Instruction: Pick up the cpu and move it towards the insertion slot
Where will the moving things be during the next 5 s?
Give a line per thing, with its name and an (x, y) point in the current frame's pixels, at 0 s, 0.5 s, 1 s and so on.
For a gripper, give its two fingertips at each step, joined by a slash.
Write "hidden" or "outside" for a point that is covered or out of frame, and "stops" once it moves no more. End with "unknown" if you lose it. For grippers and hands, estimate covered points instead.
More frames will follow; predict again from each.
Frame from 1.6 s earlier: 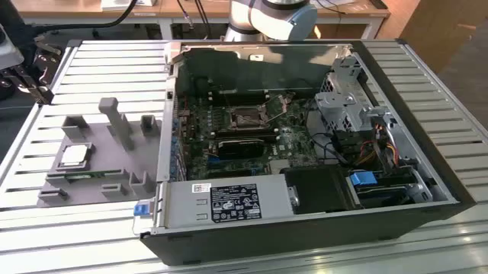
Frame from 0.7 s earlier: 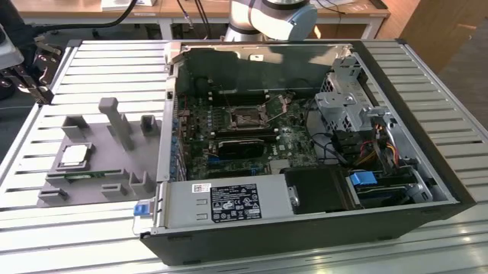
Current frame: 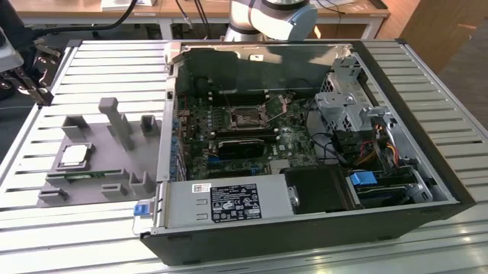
gripper: (51, 104)/(51, 104) (53, 108)/(52, 108) (53, 112)/(53, 112) (54, 116)/(54, 116) (54, 119)/(54, 119) (52, 122)/(52, 122) (51, 125)/(51, 125) (54, 129)/(54, 129) (57, 132)/(57, 132) (60, 135)/(59, 135) (62, 138)/(62, 138)

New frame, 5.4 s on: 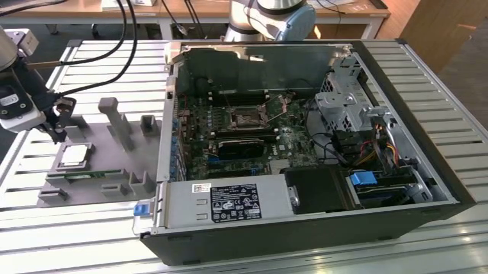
gripper: (64, 140)/(64, 140) (67, 143)/(67, 143) (69, 145)/(69, 145) (71, 148)/(71, 148) (73, 150)/(72, 150) (74, 152)/(74, 152) (75, 153)/(75, 153) (76, 153)/(73, 153) (81, 152)/(68, 153) (86, 152)/(63, 154) (89, 150)/(58, 153)

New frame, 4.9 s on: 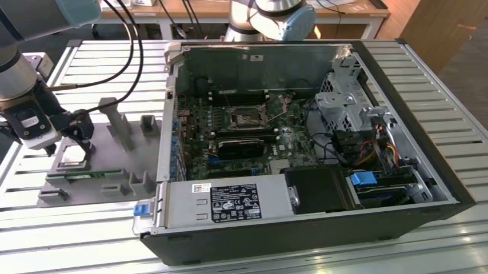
gripper: (88, 151)/(60, 153) (90, 152)/(59, 154) (92, 154)/(61, 157) (93, 156)/(63, 159) (93, 157)/(63, 160) (94, 157)/(64, 160) (91, 158)/(68, 160) (90, 158)/(68, 160) (89, 157)/(67, 159) (87, 154)/(65, 156) (85, 150)/(61, 152)

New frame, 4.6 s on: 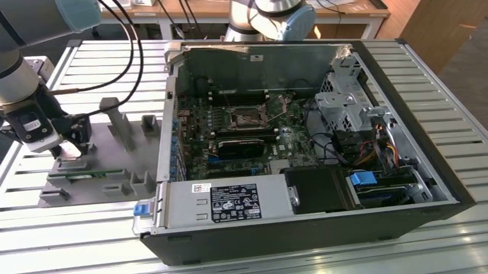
silver square CPU: (71, 151) (67, 147) (63, 142) (58, 138) (54, 134) (50, 130) (47, 126) (43, 122) (39, 118) (35, 114) (31, 110)
gripper: (87, 153)/(64, 155) (84, 150)/(61, 152) (81, 145)/(57, 147) (78, 142)/(53, 144) (75, 137)/(50, 139) (71, 133)/(46, 135) (68, 128)/(42, 131) (65, 124)/(38, 126) (61, 120)/(34, 122) (58, 115)/(30, 117) (55, 112)/(27, 114)

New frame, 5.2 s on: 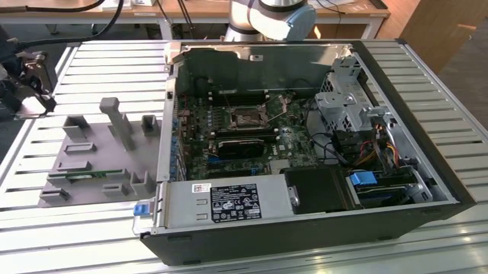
silver square CPU: (30, 108) (25, 104) (21, 99) (17, 94) (14, 90) (11, 86) (8, 82) (6, 79) (11, 79) (16, 79) (21, 78)
gripper: (54, 110)/(25, 112) (51, 106)/(22, 108) (48, 102)/(18, 104) (44, 97)/(14, 99) (39, 91)/(8, 93) (35, 85)/(3, 87) (33, 82)/(0, 84) (32, 82)/(0, 83) (35, 82)/(3, 83) (40, 81)/(8, 83) (46, 81)/(14, 83)

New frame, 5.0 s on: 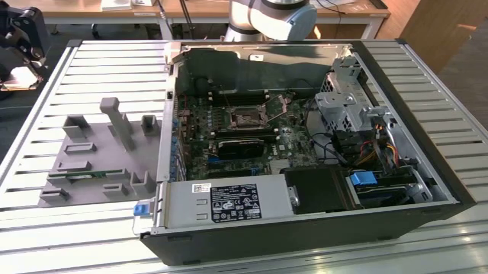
silver square CPU: (21, 78) (27, 78) (34, 78) (41, 78) (47, 78) (54, 77) (61, 77) (67, 77) (73, 76) (80, 76) (86, 76)
gripper: (46, 81)/(14, 83) (52, 81)/(21, 83) (58, 81)/(27, 83) (65, 80)/(33, 82) (71, 80)/(39, 82) (77, 80)/(46, 82) (84, 80)/(53, 82) (90, 80)/(59, 81) (96, 79)/(65, 81) (102, 79)/(71, 81) (108, 79)/(77, 81)

